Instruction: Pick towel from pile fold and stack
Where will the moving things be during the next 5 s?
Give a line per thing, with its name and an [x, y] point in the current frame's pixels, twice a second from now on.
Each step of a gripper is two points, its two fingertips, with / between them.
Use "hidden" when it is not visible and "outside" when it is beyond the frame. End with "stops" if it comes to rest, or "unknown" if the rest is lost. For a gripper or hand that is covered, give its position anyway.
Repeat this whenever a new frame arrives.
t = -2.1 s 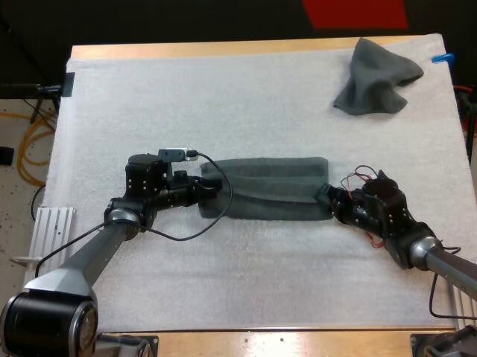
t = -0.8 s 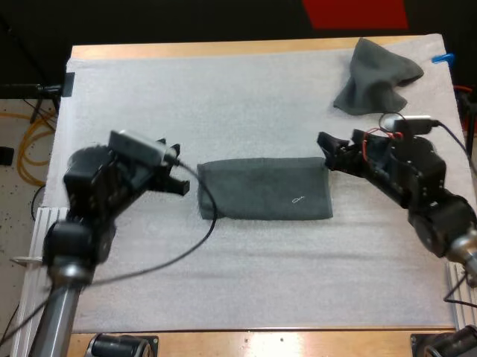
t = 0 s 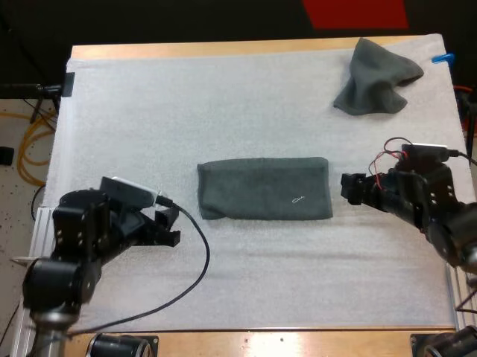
dark grey towel: [265, 189] [265, 189] [265, 189] [265, 189] [265, 189] [264, 189] [281, 189] [311, 189] [305, 190] [291, 191] [289, 192]
robot's left gripper: [146, 200]/[177, 206] [172, 209]/[198, 215] [178, 211]/[203, 218] stops
robot's right gripper: [347, 181]/[384, 171] [373, 178]/[405, 177] [355, 175]/[379, 176] [323, 183]/[346, 182] [309, 183]/[330, 184] [306, 189]/[321, 189] [326, 187]/[327, 187] [382, 186]/[382, 185] [318, 187]/[318, 187] [282, 194]/[282, 194] [256, 181]/[278, 177]

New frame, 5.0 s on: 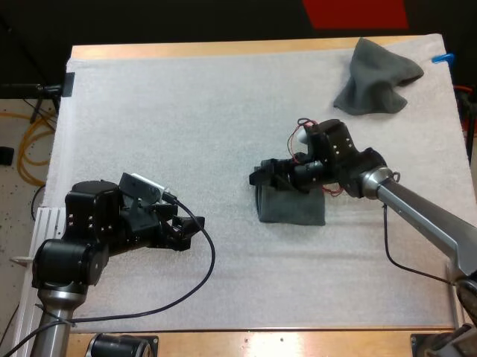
dark grey towel: [289, 192] [289, 192] [289, 192] [289, 192] [289, 192] [289, 192] [289, 192] [289, 192] [293, 192] [271, 191] [210, 188]
robot's left gripper: [179, 211]/[203, 218] [179, 211]/[203, 218] [179, 211]/[203, 218] [179, 204]/[203, 212] [185, 194]/[208, 201] [221, 189]/[245, 188] [247, 191]/[271, 186] [259, 194]/[283, 186] [281, 198]/[306, 191] [291, 195]/[294, 194] [237, 181]/[239, 181]
robot's right gripper: [256, 181]/[278, 177] [248, 203]/[271, 196] [240, 217]/[263, 207] [271, 198]/[301, 177] [308, 207]/[343, 186] [308, 207]/[343, 186] [308, 207]/[343, 186] [309, 208]/[344, 188] stops

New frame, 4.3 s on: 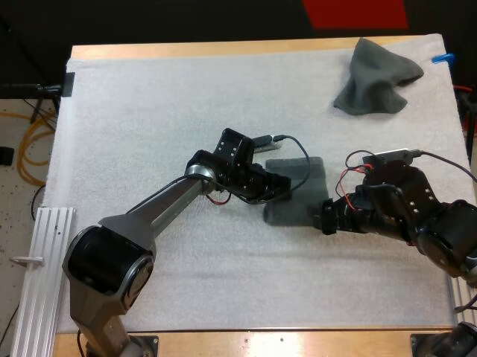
dark grey towel: [296, 192] [235, 189] [174, 186] [135, 185] [131, 186] stops
robot's left gripper: [285, 197]/[301, 192] [279, 193]/[281, 192] [165, 175]/[168, 176] [119, 179]/[122, 179] [86, 161]/[110, 161] [101, 137]/[126, 134] [164, 135]/[190, 141] [101, 128]/[131, 132] [76, 183]/[109, 185] [76, 252]/[110, 256] [103, 296]/[132, 299]
robot's right gripper: [310, 211]/[345, 190] [310, 210]/[345, 190] [310, 210]/[345, 190] [310, 210]/[345, 190] [310, 211]/[345, 190] [307, 208]/[341, 187] [352, 166]/[389, 153] [416, 165]/[460, 152] [427, 176]/[476, 161] [432, 232]/outside [431, 257]/outside

